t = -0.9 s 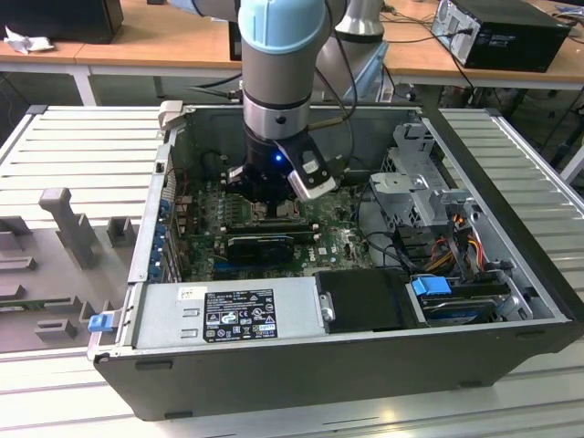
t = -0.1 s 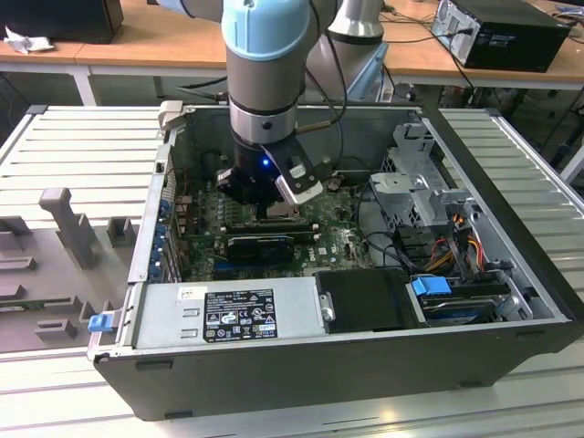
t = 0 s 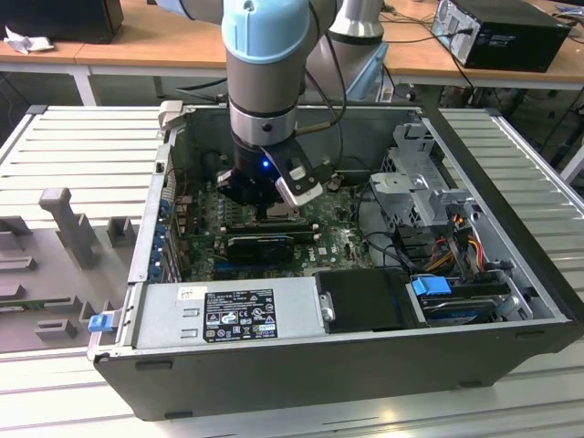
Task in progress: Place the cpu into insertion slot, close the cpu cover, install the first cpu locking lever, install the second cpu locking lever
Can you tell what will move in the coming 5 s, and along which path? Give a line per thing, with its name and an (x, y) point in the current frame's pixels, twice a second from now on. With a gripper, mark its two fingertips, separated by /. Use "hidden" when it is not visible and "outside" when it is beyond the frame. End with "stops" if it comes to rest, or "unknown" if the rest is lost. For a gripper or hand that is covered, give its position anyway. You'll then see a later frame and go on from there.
gripper: (262, 216)/(261, 216) (261, 221)/(261, 221) (256, 220)/(255, 220) (252, 220)/(251, 220) stops

